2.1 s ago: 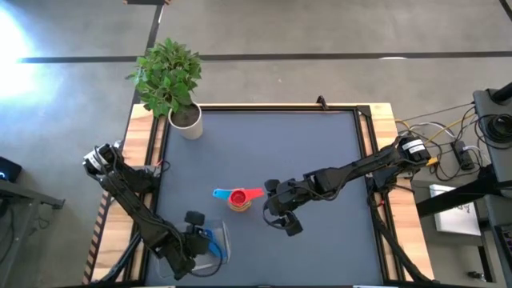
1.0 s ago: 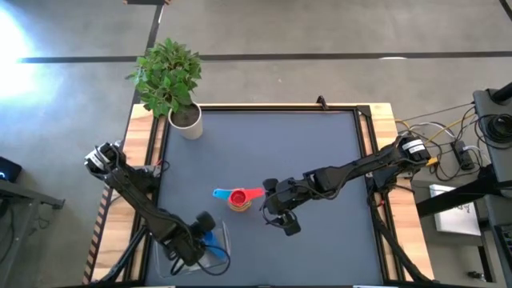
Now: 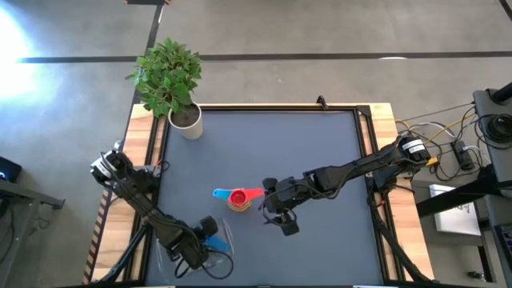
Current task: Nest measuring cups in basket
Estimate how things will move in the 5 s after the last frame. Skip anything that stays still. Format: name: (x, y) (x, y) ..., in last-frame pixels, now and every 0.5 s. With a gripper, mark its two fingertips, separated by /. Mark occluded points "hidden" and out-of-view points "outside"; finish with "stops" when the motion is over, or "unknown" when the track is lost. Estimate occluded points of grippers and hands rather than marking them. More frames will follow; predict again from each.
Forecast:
blue measuring cup: (213, 242) (214, 238) (218, 225) (242, 197) stops
robot's left gripper: (200, 241)/(200, 241) (198, 238)/(198, 238) (205, 225)/(205, 225) (239, 202)/(239, 202) (239, 204)/(239, 204) (238, 202)/(237, 206) (234, 195)/(232, 204) (232, 186)/(231, 194) (231, 175)/(233, 183) (230, 179)/(231, 185) (230, 180)/(231, 184)
robot's right gripper: (264, 223)/(259, 211) (261, 223)/(257, 210) (265, 222)/(260, 209) (279, 199)/(277, 186) (286, 199)/(283, 186) (284, 201)/(281, 188) (281, 202)/(279, 189) (277, 202)/(275, 189) (266, 204)/(264, 191) (270, 211)/(266, 198) (272, 211)/(268, 198)

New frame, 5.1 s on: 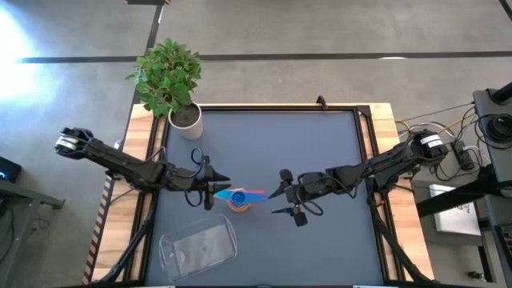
robot's left gripper: (230, 180)/(231, 184) (232, 179)/(233, 183) (227, 180)/(228, 183) (224, 178)/(225, 181) (224, 179)/(224, 180) (224, 180)/(224, 180) (223, 181)/(223, 181) (221, 185)/(221, 185) (220, 184)/(220, 184) (218, 185)/(218, 185) (215, 194)/(215, 194)
robot's right gripper: (272, 211)/(268, 199) (268, 213)/(265, 204) (265, 212)/(264, 207) (265, 211)/(264, 208) (265, 210)/(265, 210) (265, 211)/(265, 211) (260, 216)/(260, 216) (257, 207)/(257, 207) (257, 199)/(257, 199) (261, 195)/(261, 195) (258, 184)/(258, 184)

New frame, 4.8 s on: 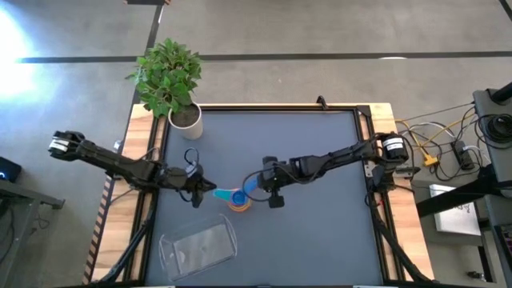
robot's left gripper: (217, 187)/(217, 187) (213, 202)/(213, 202) (215, 202)/(215, 202) (215, 198)/(215, 198) (216, 195)/(216, 195) (216, 195)/(216, 195) (217, 194)/(217, 194) (218, 192)/(218, 192) (221, 189)/(221, 189) (220, 193)/(220, 193) (217, 188)/(217, 188)
robot's right gripper: (259, 187)/(259, 187) (258, 184)/(258, 184) (260, 188)/(260, 188) (258, 182)/(258, 182) (251, 178)/(251, 178) (250, 179)/(250, 179) (251, 182)/(251, 182) (241, 183)/(241, 183) (233, 184)/(233, 184) (236, 184)/(236, 184) (244, 178)/(244, 178)

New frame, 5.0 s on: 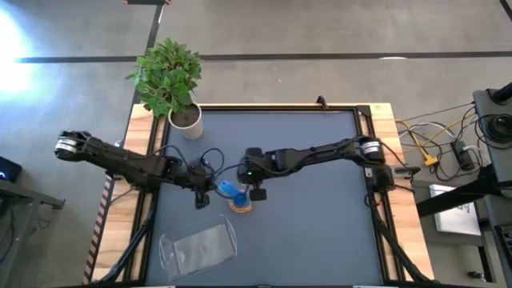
robot's left gripper: (217, 188)/(217, 188) (225, 184)/(224, 193) (230, 182)/(226, 195) (229, 188)/(226, 201) (230, 185)/(233, 198) (230, 192)/(236, 207) (228, 193)/(238, 209) (228, 196)/(238, 209) (231, 199)/(235, 206) (230, 199)/(234, 205) (226, 196)/(229, 202)
robot's right gripper: (244, 178)/(244, 178) (265, 174)/(265, 174) (273, 174)/(273, 174) (274, 176)/(274, 176) (275, 177)/(275, 177) stops

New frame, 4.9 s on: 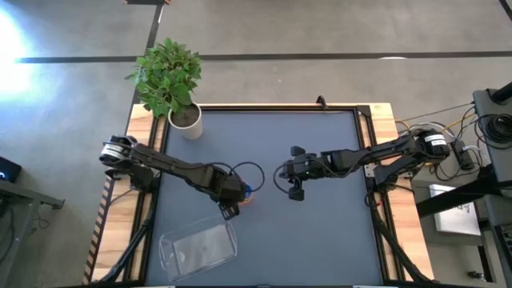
blue measuring cup: (238, 194) hidden hidden hidden (232, 186) (225, 186) (209, 199) (203, 218) (205, 236) (203, 241) (202, 244)
red measuring cup: (239, 194) hidden hidden hidden (233, 187) (226, 187) (211, 200) (205, 219) (206, 237) (205, 242) (203, 244)
teal measuring cup: (239, 195) hidden hidden hidden (234, 188) (227, 188) (212, 201) (206, 220) (208, 237) (207, 242) (205, 245)
yellow measuring cup: (240, 195) (238, 193) (236, 191) (236, 189) (236, 189) (231, 189) (217, 203) (210, 221) (210, 238) (210, 242) (208, 244)
orange measuring cup: (241, 196) (239, 194) (237, 192) (236, 191) (237, 191) (232, 192) (218, 205) (212, 223) (212, 238) (211, 243) (210, 244)
robot's left gripper: (226, 196)/(229, 202) (223, 198)/(226, 203) (221, 193)/(226, 203) (222, 194)/(225, 200) (223, 191)/(226, 197) (217, 188)/(220, 195) (200, 204)/(202, 211) (189, 222)/(192, 229) (191, 240)/(193, 248) (193, 246)/(195, 253) (191, 242)/(195, 257)

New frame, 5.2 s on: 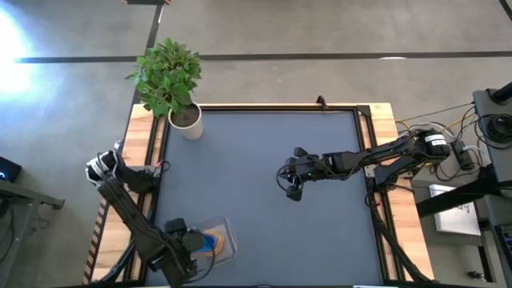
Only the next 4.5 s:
robot's left gripper: (190, 239)/(195, 259) (200, 226)/(201, 238) (193, 192)/(193, 192) (189, 184)/(189, 184) (201, 169)/(201, 169) (182, 152)/(182, 152) (191, 158)/(191, 158) (201, 164)/(201, 164) stops
robot's right gripper: (279, 175)/(279, 175) (279, 175)/(279, 175) (277, 174)/(277, 174) (282, 171)/(282, 171) (303, 169)/(303, 169) (317, 167)/(317, 167) (324, 167)/(324, 167) (323, 172)/(323, 172) stops

